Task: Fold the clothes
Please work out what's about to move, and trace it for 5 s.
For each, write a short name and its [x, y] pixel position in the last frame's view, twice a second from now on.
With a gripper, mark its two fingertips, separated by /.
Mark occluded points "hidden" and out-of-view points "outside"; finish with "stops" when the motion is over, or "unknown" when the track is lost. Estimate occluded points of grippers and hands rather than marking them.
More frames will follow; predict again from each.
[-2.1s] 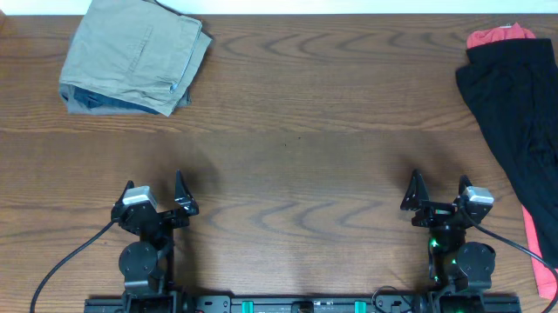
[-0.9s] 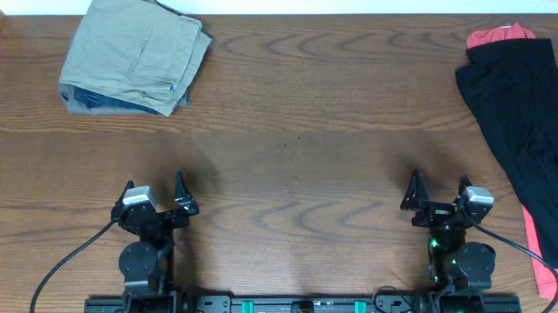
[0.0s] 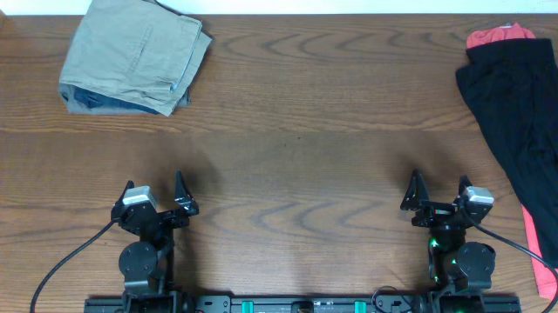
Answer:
right gripper: [415, 169]/[464, 176] [415, 169]/[464, 176] [415, 169]/[464, 176] [415, 169]/[464, 176] [415, 169]/[464, 176] [408, 172]/[453, 176] [389, 176]/[424, 169] [443, 128]/[484, 132] [497, 80]/[544, 96] [503, 82]/[550, 94] outside

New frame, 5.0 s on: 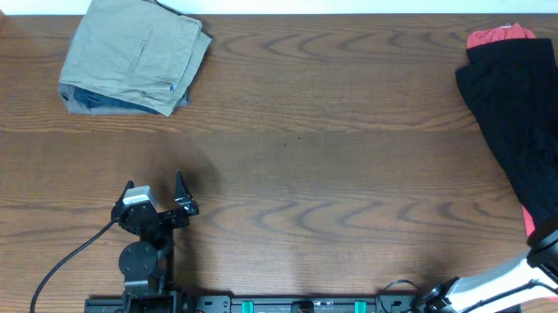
black polo shirt: [523, 130] [523, 130] [523, 130] [523, 130] [501, 126] [472, 121] [434, 119] [352, 129] [319, 133] stops
right gripper: outside outside outside outside outside outside [353, 92]/[365, 89] [277, 139]/[310, 123] [315, 130]/[363, 120] [397, 127]/[444, 141] [429, 132]/[473, 162]

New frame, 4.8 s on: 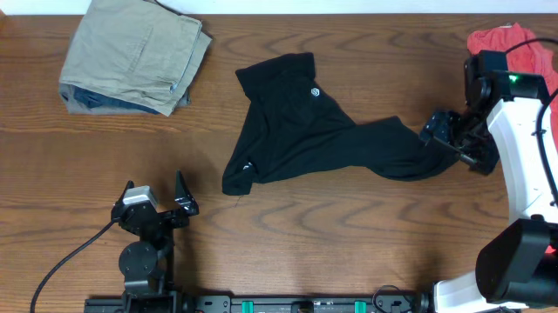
left gripper: [130, 181]/[179, 170] [131, 181]/[180, 170] [177, 177]/[214, 177] [174, 180]/[221, 181] [194, 167]/[244, 174] [213, 160]/[258, 168] [222, 161]/[265, 169] [228, 163]/[270, 171] [234, 164]/[266, 170] [241, 167]/[259, 170] [245, 169]/[254, 170]

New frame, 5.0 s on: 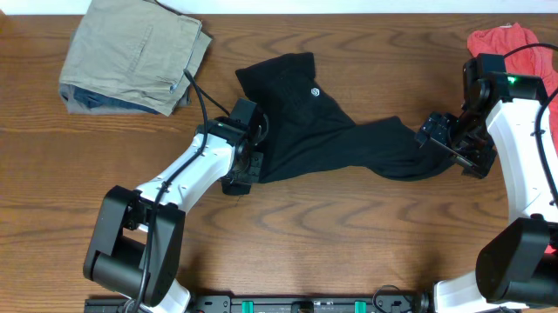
black polo shirt: [319, 133] [312, 136] [305, 139] [298, 143] [298, 143] [298, 143] [298, 143] [298, 143] [298, 143] [297, 143] [286, 146]
left gripper: [245, 169]/[254, 170] [204, 172]/[226, 174] [163, 174]/[199, 179] [122, 177]/[171, 183] [156, 171]/[202, 165] [169, 170]/[214, 162] [163, 176]/[207, 164] [165, 180]/[207, 167] [169, 183]/[206, 170] [185, 181]/[195, 177] [166, 186]/[175, 182]

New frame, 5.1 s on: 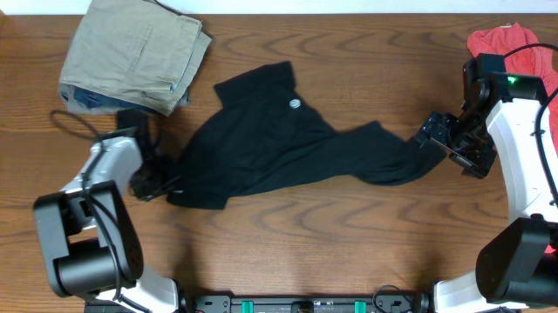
black polo shirt: [283, 147] [262, 153] [262, 153] [262, 153] [263, 152] [265, 152] [272, 163] [276, 170] stops
left gripper: [162, 187]/[171, 183] [141, 196]/[149, 190] stops
right gripper: [425, 133]/[471, 165] [412, 125]/[456, 155] [362, 114]/[408, 130] [351, 134]/[379, 140] [360, 145]/[377, 147] [382, 150]/[393, 151] [371, 177]/[390, 178] [350, 195]/[392, 195] [357, 179]/[404, 183] [364, 191]/[399, 193] [374, 190]/[384, 191]

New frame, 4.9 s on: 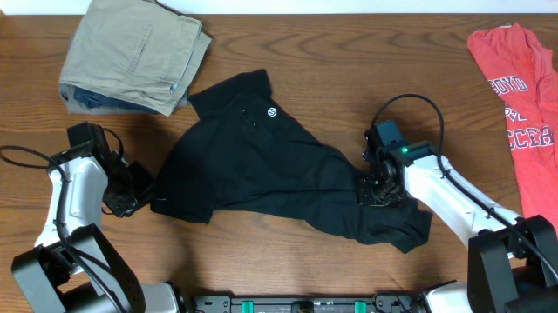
black polo shirt: [276, 170] [276, 170] [284, 180] [297, 197] [310, 214] [307, 148] [305, 135] stops
left gripper: [144, 197]/[152, 190] [146, 196]/[154, 190] [135, 184]/[143, 179] [116, 166]/[123, 161] [96, 147]/[104, 144] [118, 75]/[125, 70] [159, 69]/[196, 48] [158, 77]/[207, 54] [168, 146]/[222, 136] [215, 209]/[265, 205] [239, 231]/[285, 221]
right gripper: [374, 191]/[384, 192] [375, 186]/[384, 187] [409, 178]/[417, 179] [466, 168]/[473, 170] [522, 158]/[529, 160] [469, 80]/[476, 82] [442, 57]/[480, 75] [438, 71]/[486, 94] [443, 84]/[490, 109] [431, 97]/[478, 122] [427, 99]/[475, 124]

